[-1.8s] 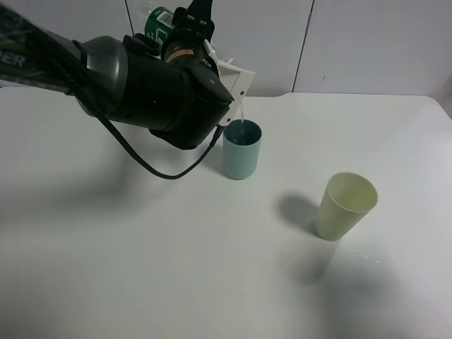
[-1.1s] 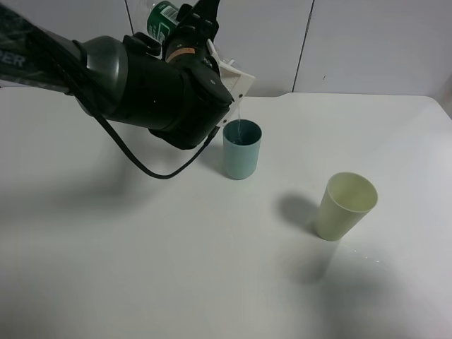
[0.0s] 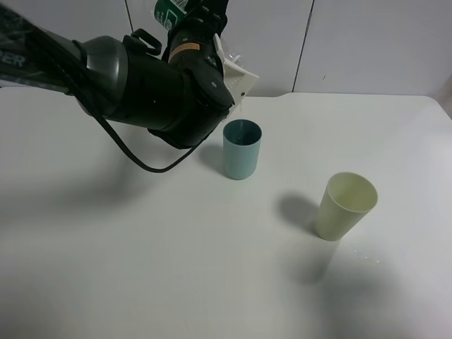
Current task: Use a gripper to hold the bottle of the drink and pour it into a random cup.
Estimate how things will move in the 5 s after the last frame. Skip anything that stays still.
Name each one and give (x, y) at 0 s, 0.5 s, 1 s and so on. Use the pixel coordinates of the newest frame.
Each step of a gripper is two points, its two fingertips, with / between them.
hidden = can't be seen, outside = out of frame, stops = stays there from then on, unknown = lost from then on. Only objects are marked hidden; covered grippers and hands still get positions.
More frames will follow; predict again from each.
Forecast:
clear plastic bottle with green label: (189, 27) (191, 25) (185, 13) (229, 3) (239, 16) (191, 41) (164, 53) (130, 94) (127, 115) (132, 129) (138, 142)
black gripper: (178, 41)/(206, 13) (179, 39)/(207, 12) (185, 32)/(197, 3) (241, 26)/(233, 0) (258, 8)/(226, 1) (216, 27)/(187, 20) (183, 57)/(172, 40) (153, 102)/(142, 86) (152, 125)/(141, 109) (156, 139)/(145, 122) (160, 152)/(149, 136)

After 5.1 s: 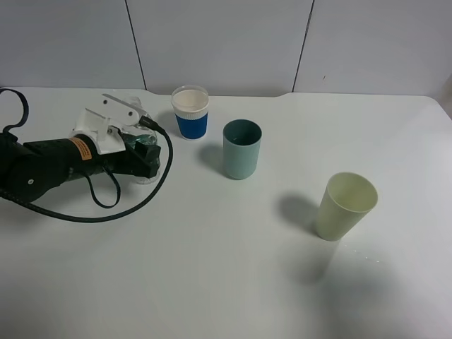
black gripper: (161, 154)/(150, 138) (167, 152)/(148, 132) (165, 137)/(142, 119) (147, 110)/(123, 96) (100, 97)/(73, 86) (37, 76)/(11, 68) outside outside outside outside outside

